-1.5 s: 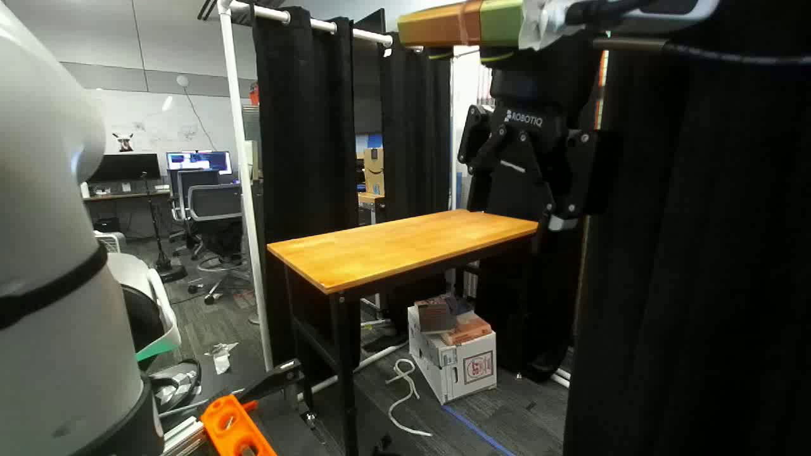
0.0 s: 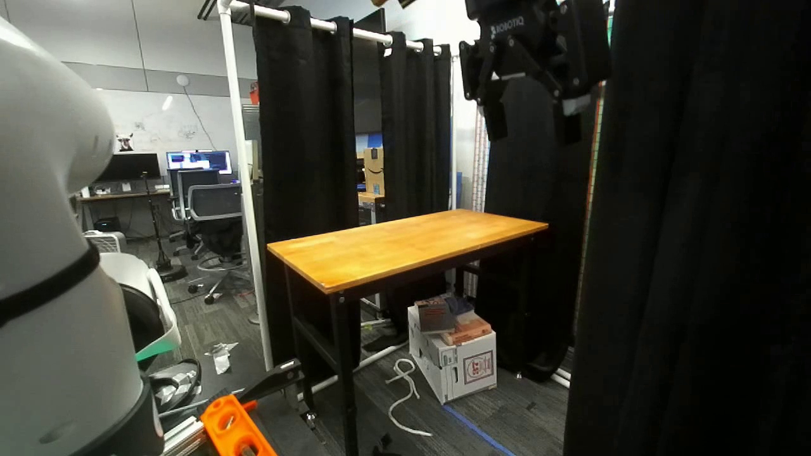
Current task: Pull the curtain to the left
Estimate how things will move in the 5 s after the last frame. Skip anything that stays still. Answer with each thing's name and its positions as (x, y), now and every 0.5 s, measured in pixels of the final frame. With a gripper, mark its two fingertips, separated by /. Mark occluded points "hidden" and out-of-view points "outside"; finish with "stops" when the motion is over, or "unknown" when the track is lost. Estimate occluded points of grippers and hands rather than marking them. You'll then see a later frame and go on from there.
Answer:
black curtain: (705, 228) (706, 228) (707, 228) (713, 229) (718, 230) (724, 231) (731, 231) (729, 230) (701, 227) (659, 225) (622, 225)
gripper: (568, 145)/(501, 142) (563, 17)/(498, 47) outside outside outside outside outside outside outside (501, 1)/(500, 3) (434, 29)/(433, 30)

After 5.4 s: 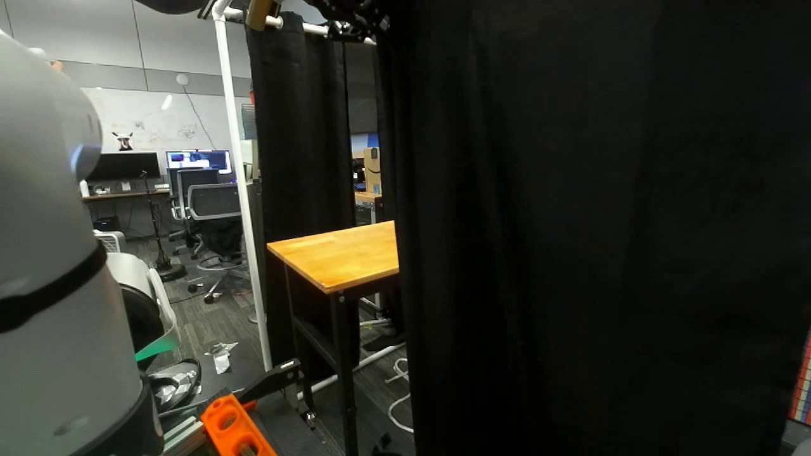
black curtain: (603, 220) (526, 216) (486, 215) (467, 215) (458, 215) (476, 217) (508, 218) (514, 218) stops
gripper: (397, 43)/(396, 45) (373, 62)/(372, 63) (362, 71)/(361, 72) (354, 74)/(353, 75) (351, 74)/(350, 75) (358, 91)/(354, 97) (355, 141)/(331, 159) (375, 129)/(343, 149) (397, 104)/(366, 130) (375, 93)/(346, 118) (386, 72)/(350, 98)

